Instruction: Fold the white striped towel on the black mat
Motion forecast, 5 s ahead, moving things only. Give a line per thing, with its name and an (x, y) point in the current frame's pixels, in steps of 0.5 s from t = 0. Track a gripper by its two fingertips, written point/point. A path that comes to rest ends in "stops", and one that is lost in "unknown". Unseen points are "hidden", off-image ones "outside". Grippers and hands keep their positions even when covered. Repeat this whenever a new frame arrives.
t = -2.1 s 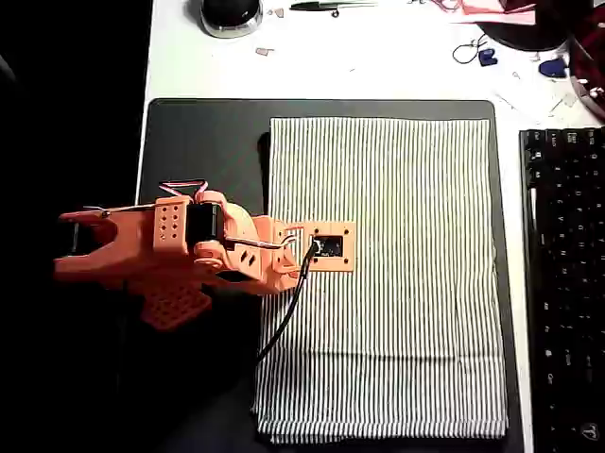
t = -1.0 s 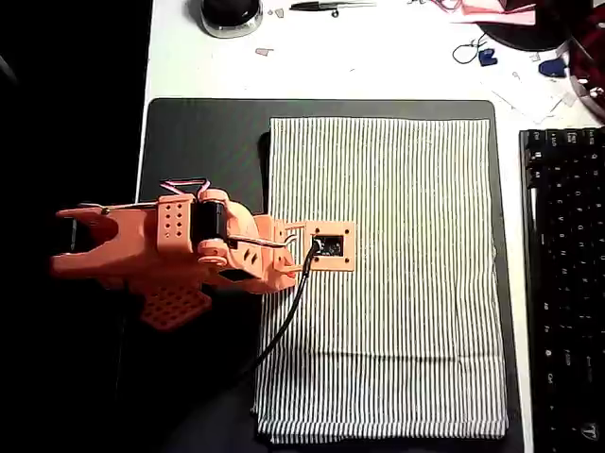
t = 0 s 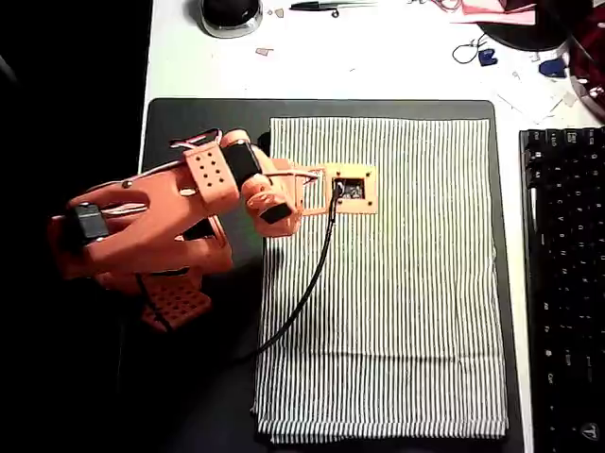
white striped towel: (380, 278) (380, 278) (380, 278) (380, 278) (380, 283) (381, 289) (381, 294) (382, 342) (381, 359) stops
orange robot gripper: (294, 215)/(292, 205) (325, 171)/(320, 146) (348, 159)/(343, 129) (370, 147)/(365, 111) (378, 150)/(375, 121) (383, 158)/(382, 138) (388, 166)/(389, 154) (390, 279)/(392, 271) (383, 361)/(387, 350) (381, 340)/(386, 319) (379, 319)/(384, 287)

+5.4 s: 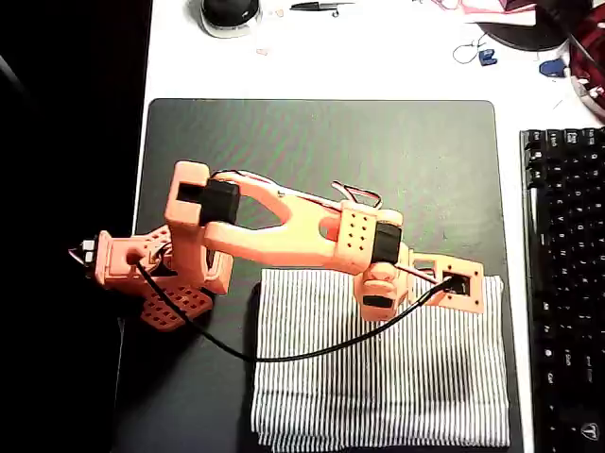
white striped towel: (381, 359) (382, 360) (400, 318) (400, 286) (399, 274) stops
orange robot gripper: (377, 302)/(383, 261) (386, 284)/(387, 271) (416, 241)/(415, 233) (412, 217)/(410, 208) (401, 215)/(398, 194) (373, 236)/(376, 199) (341, 258)/(348, 223) (317, 264)/(318, 251) (306, 266)/(307, 258) (311, 269)/(312, 260) (312, 267)/(312, 259)

